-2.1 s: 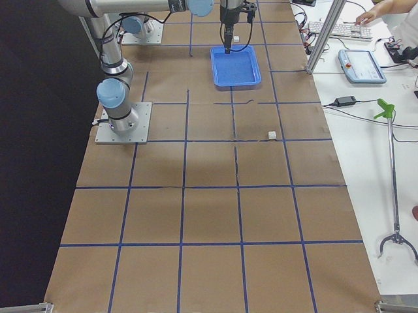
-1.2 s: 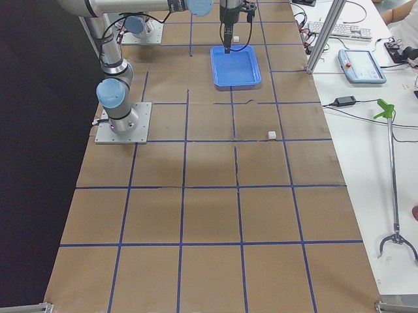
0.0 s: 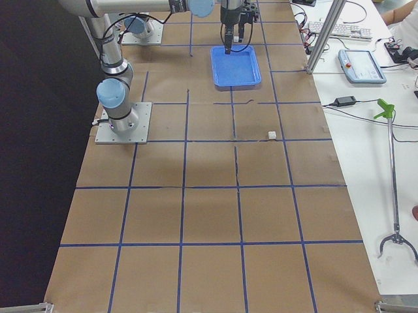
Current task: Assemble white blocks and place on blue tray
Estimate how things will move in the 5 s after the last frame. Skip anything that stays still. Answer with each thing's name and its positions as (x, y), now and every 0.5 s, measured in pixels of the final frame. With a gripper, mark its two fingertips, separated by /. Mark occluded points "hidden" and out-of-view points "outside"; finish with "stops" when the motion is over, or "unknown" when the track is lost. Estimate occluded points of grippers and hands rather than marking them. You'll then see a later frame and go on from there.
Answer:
small white block: (236, 39) hidden hidden hidden hidden hidden hidden (231, 63) stops
robot's left gripper: (240, 33)/(240, 42) (238, 36)/(238, 42) (237, 38)/(237, 41) (241, 34)/(240, 37) (237, 45)/(233, 48) (237, 55)/(232, 56) (236, 62)/(230, 63) (234, 65)/(228, 66) (237, 62)/(226, 64) (235, 38)/(221, 39) (222, 8)/(208, 10)
robot's right gripper: (229, 41)/(228, 54) (229, 42)/(229, 55) (229, 50)/(237, 63) (232, 68)/(249, 78) (241, 90)/(262, 91) (260, 111)/(280, 110) (267, 125)/(286, 125) (263, 129)/(281, 129) (262, 130)/(279, 131) (262, 133)/(279, 133) (263, 135)/(278, 135)

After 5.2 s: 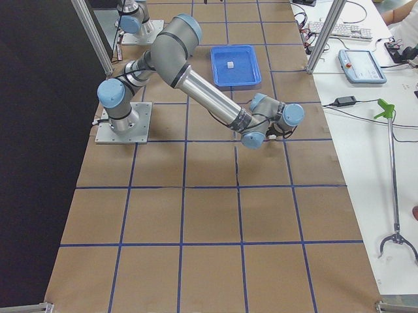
robot's left gripper: (220, 3)/(206, 5) outside outside outside outside outside outside outside stops
robot's right gripper: (265, 135)/(278, 135) (270, 134)/(276, 134) (272, 119)/(278, 118) (259, 88)/(266, 88) (248, 69)/(254, 69) (239, 65)/(245, 65) (234, 68)/(240, 68) (230, 69)/(236, 69) stops

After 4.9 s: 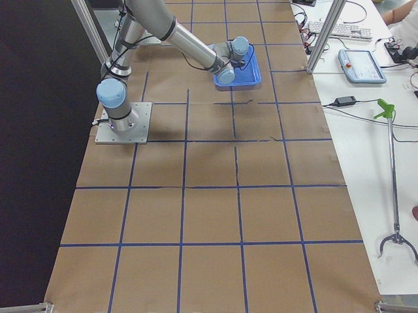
robot's right gripper: (227, 68)/(233, 68) (227, 67)/(233, 68) (227, 67)/(233, 68) (227, 67)/(233, 68) (226, 67)/(233, 68) (226, 67)/(234, 68) (225, 63)/(239, 65) (231, 55)/(246, 59) (237, 52)/(251, 60) (238, 56)/(250, 67) (236, 49)/(242, 61)

